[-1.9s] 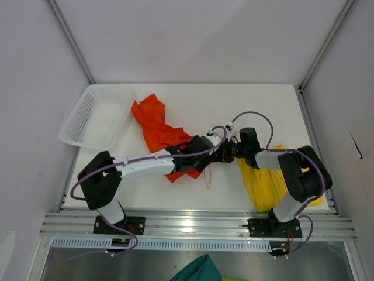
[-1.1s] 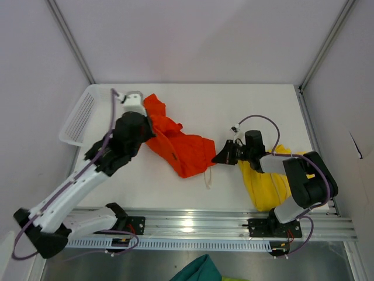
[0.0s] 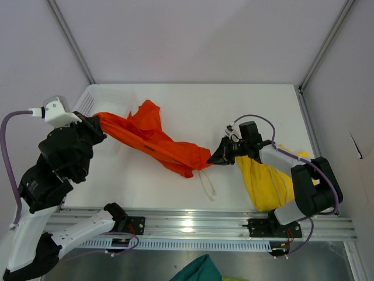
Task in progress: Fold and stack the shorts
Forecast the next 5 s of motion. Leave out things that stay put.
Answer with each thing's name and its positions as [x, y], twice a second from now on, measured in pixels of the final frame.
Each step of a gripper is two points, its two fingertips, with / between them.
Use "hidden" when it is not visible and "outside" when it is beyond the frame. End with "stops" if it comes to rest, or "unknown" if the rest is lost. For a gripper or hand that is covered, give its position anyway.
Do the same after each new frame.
orange shorts: [154, 142] [151, 146] [149, 152] [149, 152] [149, 152] [149, 152] [150, 151] [151, 149] [151, 148] [151, 147] [148, 147]
robot's left gripper: [97, 116]/[97, 116] [94, 115]/[94, 115] [96, 117]/[96, 117] [97, 117]/[97, 117] [99, 116]/[99, 116] [99, 116]/[99, 116] [100, 108]/[100, 108] [105, 102]/[105, 102] stops
robot's right gripper: [208, 162]/[208, 162] [205, 164]/[215, 169] [188, 188]/[201, 174] [179, 205]/[186, 186] [172, 209]/[174, 192] [170, 201]/[171, 195] [174, 184]/[174, 184] [180, 198]/[185, 185] [171, 205]/[176, 189] [172, 189]/[174, 185] [178, 177]/[178, 177]

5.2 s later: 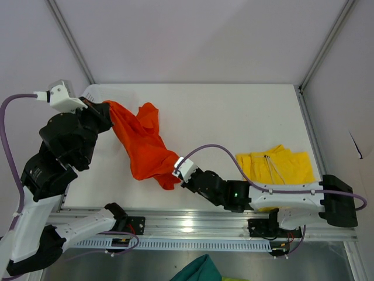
orange shorts: [146, 146] [155, 146] [157, 142] [146, 149] [131, 162] [136, 159] [173, 141] [170, 140] [162, 166] [176, 162] [190, 158]
robot's left gripper: [107, 103]/[107, 103] [112, 79]/[112, 79] [105, 82]/[105, 82] [60, 99]/[60, 99] [27, 102]/[27, 102] [44, 91]/[44, 91] [103, 91]/[103, 91] [83, 88]/[83, 88] [42, 102]/[42, 102] [136, 112]/[136, 112] [146, 103]/[146, 103]
robot's right gripper: [182, 172]/[182, 172] [203, 160]/[203, 160] [208, 156]/[208, 156] [217, 152]/[217, 152] [226, 153]/[226, 153] [229, 146]/[229, 146] [233, 114]/[233, 114] [236, 128]/[236, 128] [245, 128]/[245, 128] [226, 124]/[226, 124] [233, 112]/[233, 112]

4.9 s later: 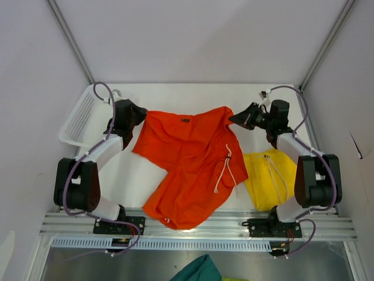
orange shorts: [188, 162] [193, 149] [193, 149] [193, 149] [193, 149] [192, 146] [191, 146] [191, 146] [191, 146] [192, 143] [192, 141]
robot's left gripper: [144, 110]/[144, 110] [145, 95]/[153, 85] [140, 88]/[153, 76] [156, 116]/[173, 110] [181, 143]/[200, 145] [177, 157]/[196, 160] [170, 154]/[189, 157] [161, 157]/[180, 159] stops
robot's right gripper: [230, 119]/[230, 119] [237, 102]/[243, 112] [242, 98]/[252, 106] [239, 108]/[246, 115] [237, 108]/[240, 111] [237, 91]/[241, 100] [231, 97]/[245, 103] [222, 132]/[240, 130] [226, 135]/[244, 132] [228, 132]/[245, 131] [231, 130]/[239, 129]

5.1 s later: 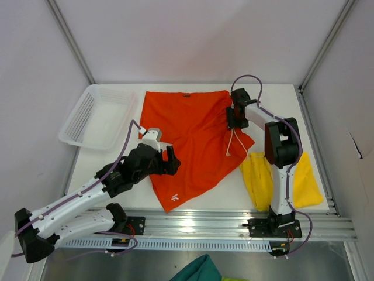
orange shorts: [192, 140] [192, 140] [194, 138] [198, 134] [198, 134] [198, 133] stops
robot's left gripper: [161, 159]/[179, 162] [159, 162]/[179, 165] [144, 162]/[162, 158] [150, 166]/[164, 159] [159, 160]/[166, 155] [154, 148]/[157, 146] [154, 142]/[154, 142] [154, 144]/[154, 144] [135, 156]/[151, 149] [148, 152]/[161, 145] [157, 150]/[167, 143]
robot's right gripper: [230, 130]/[239, 129] [228, 129]/[243, 128] [233, 126]/[240, 126] [236, 123]/[242, 123] stops

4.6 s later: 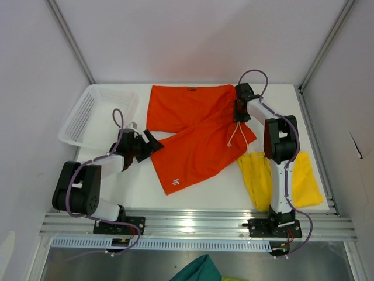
orange shorts: [196, 132] [195, 131] [195, 131] [194, 130] [194, 130] [191, 131] [188, 133] stops
robot's left gripper: [151, 154]/[163, 146] [158, 150]/[166, 142] [158, 138]/[163, 132] [154, 136]/[159, 131] [153, 130]/[153, 130] [139, 129]/[139, 129] [129, 128]/[142, 119] [136, 145]/[150, 138] [137, 159]/[151, 152] [139, 160]/[153, 154] [140, 160]/[154, 154]
robot's right gripper: [238, 122]/[241, 122] [238, 122]/[241, 122] [238, 122]/[241, 122] [238, 122]/[241, 122] [237, 122]/[241, 122] [228, 125]/[232, 125] [233, 131]/[250, 135] [230, 136]/[247, 140] [232, 139]/[249, 141] [234, 138]/[240, 138] [226, 138]/[243, 139]

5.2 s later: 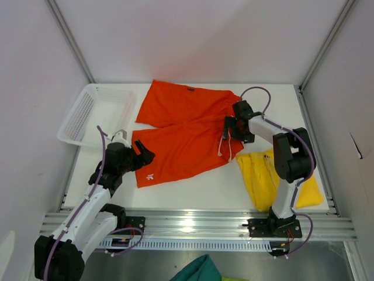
orange shorts: [186, 132] [186, 132] [186, 132] [188, 130] [188, 127] [187, 127] [187, 127] [188, 127] [189, 128] [193, 133] [194, 132]
robot's left gripper: [140, 161]/[154, 155] [140, 166]/[154, 159] [139, 172]/[153, 163] [140, 175]/[153, 166] [146, 178]/[157, 169] [144, 185]/[155, 176] [146, 188]/[154, 179] [153, 178]/[153, 178] [143, 166]/[143, 166] [132, 156]/[132, 156] [131, 136]/[131, 136]
robot's right gripper: [227, 139]/[244, 142] [230, 136]/[245, 144] [232, 142]/[242, 149] [242, 145]/[242, 145] [243, 137]/[243, 137] [241, 138]/[241, 138] [242, 138]/[242, 138] [243, 137]/[243, 137] [241, 143]/[241, 143] [243, 159]/[243, 159] [247, 160]/[247, 160]

